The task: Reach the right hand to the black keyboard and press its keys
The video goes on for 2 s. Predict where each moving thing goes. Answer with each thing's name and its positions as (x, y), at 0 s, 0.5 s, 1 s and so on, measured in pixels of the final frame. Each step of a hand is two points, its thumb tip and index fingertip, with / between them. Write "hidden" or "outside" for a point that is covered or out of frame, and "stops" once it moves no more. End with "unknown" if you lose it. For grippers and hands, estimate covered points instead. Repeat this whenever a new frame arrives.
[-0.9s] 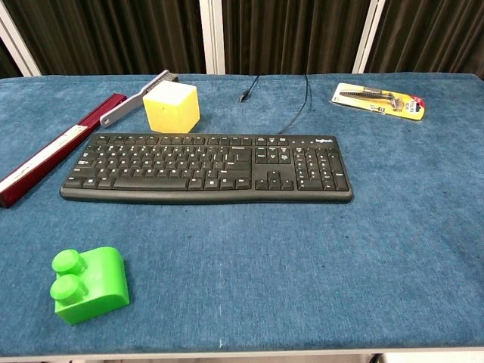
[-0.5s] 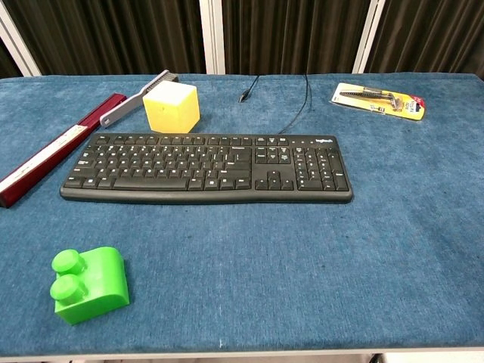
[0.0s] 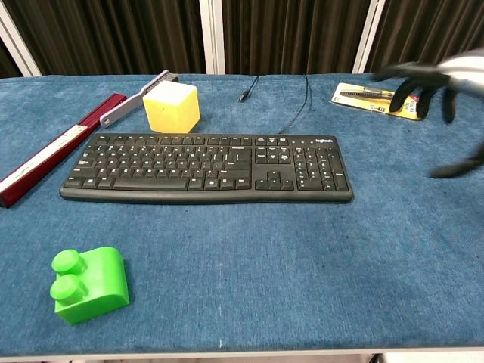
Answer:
right robot hand: (432, 175)/(374, 77) (306, 172)/(266, 154) (271, 183)/(241, 168) (272, 174)/(241, 155) (306, 126)/(262, 82)

